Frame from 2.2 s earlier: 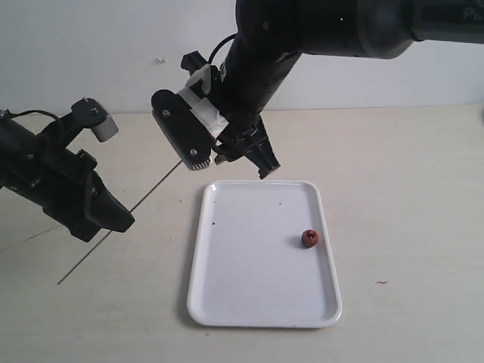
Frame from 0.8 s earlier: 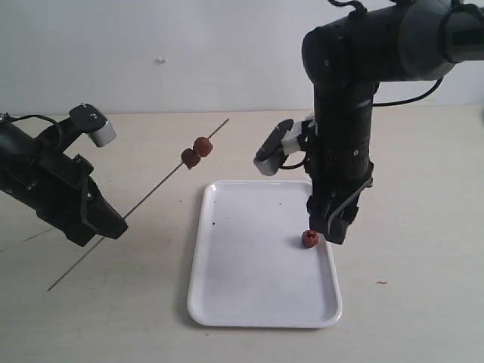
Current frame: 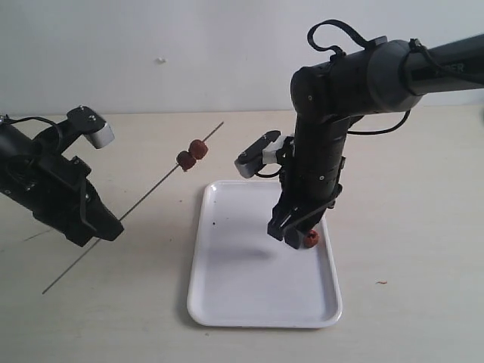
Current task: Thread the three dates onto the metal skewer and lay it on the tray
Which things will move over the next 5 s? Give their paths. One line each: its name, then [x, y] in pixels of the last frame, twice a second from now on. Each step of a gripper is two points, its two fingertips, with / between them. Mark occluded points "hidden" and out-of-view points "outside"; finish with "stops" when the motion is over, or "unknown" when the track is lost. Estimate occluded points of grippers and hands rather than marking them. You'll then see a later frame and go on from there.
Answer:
thin metal skewer: [133, 207] [133, 207] [133, 207] [133, 207] [133, 207] [133, 207] [133, 211] [136, 218] [143, 219] [152, 200] [161, 184]
red date: [186, 160] [185, 160] [185, 160] [185, 160] [185, 160] [185, 159] [187, 162] [192, 172] [199, 179] [202, 164] [204, 152]
red date: [198, 149] [197, 149] [197, 149] [197, 149] [197, 149] [197, 149] [199, 152] [205, 161] [212, 168] [215, 154] [217, 143]
robot's left gripper: [119, 234]/[120, 235] [119, 233]/[119, 234] [118, 233]/[119, 234] [119, 233]/[119, 234] [119, 233]/[119, 234] [119, 233]/[119, 234] [119, 233]/[120, 234] [120, 252]/[120, 253] [120, 248]/[121, 249] [121, 227]/[121, 229] [139, 210]/[140, 212]
robot's right gripper: [290, 246]/[310, 221] [293, 244]/[314, 219] [299, 258]/[319, 233] [293, 255]/[314, 230] [299, 255]/[314, 237] [299, 253]/[311, 240] [311, 227]/[322, 216] [287, 124]/[294, 124] [281, 138]/[287, 138] [274, 110]/[282, 112] [252, 110]/[260, 112]

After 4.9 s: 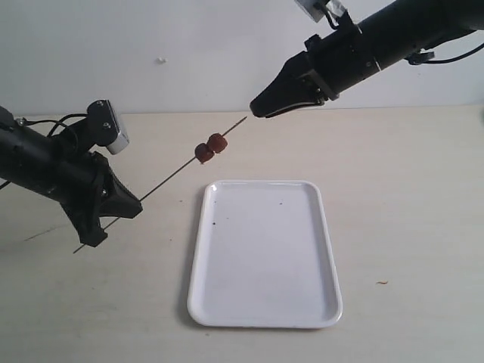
thin metal skewer: [160, 185] [163, 183] [169, 180] [172, 179] [173, 179] [173, 180] [178, 177] [203, 164] [243, 186] [262, 231] [271, 239]
red date: [204, 153] [206, 151] [212, 147] [210, 146] [204, 150] [202, 154] [204, 150] [220, 132] [247, 147] [264, 192] hidden
red date: [217, 143] [219, 141] [225, 137] [222, 136] [216, 139] [213, 143] [214, 138] [226, 117] [248, 132] [264, 181] [271, 189]
red date: hidden hidden hidden hidden hidden [226, 132] [225, 125] [234, 101] [251, 118] [266, 169] [272, 178]
robot's left gripper: [139, 211]/[139, 212] [140, 209]/[141, 211] [149, 207]/[150, 209] [154, 205]/[154, 207] [159, 204]/[160, 206] [161, 204]/[161, 206] [162, 202]/[163, 203] [201, 198]/[202, 199] [249, 210]/[251, 210] [269, 252]/[270, 252] [288, 259]/[289, 258]
robot's right gripper: [253, 109]/[261, 111] [250, 113]/[259, 114] [247, 114]/[255, 116] [224, 125]/[232, 125] [216, 130]/[225, 130] [212, 135]/[235, 134] [247, 82]/[274, 80] [316, 66]/[317, 65] [360, 94]/[360, 94] [369, 98]/[369, 98] [368, 101]/[369, 101]

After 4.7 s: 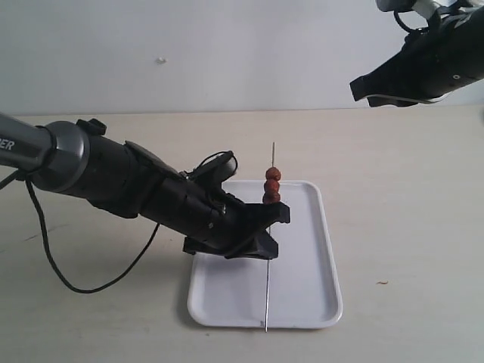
thin metal skewer: [270, 237] [271, 240] [271, 244] [271, 251] [273, 252] [276, 254] stops
red date: [271, 198] hidden hidden hidden hidden hidden [278, 217] stops
red date: [271, 187] [271, 190] [270, 195] [268, 203] [271, 204] [274, 205] stops
red date: [273, 175] [271, 180] [269, 185] [268, 194] [270, 195] [273, 196] stops
robot's left gripper: [277, 252]/[278, 252] [283, 254]/[284, 254] [279, 263]/[281, 262] [279, 264]/[283, 262] [268, 267]/[293, 252] [265, 267]/[291, 254] [274, 215]/[297, 216] [238, 159]/[255, 183] [208, 117]/[225, 133] [201, 115]/[218, 130] [200, 115]/[218, 130]
robot's right gripper: [369, 99]/[369, 99] [368, 103]/[368, 103] [369, 114]/[369, 114] [371, 122]/[371, 122] [371, 123]/[371, 123] [371, 123]/[371, 123] [365, 142]/[365, 142] [425, 100]/[425, 100] outside outside outside

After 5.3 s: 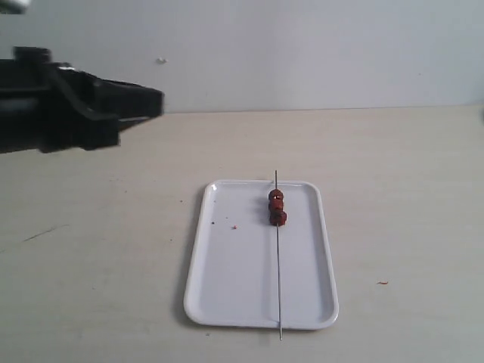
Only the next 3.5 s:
robot's left gripper: [136, 93]/[159, 100] outside outside outside outside outside stops

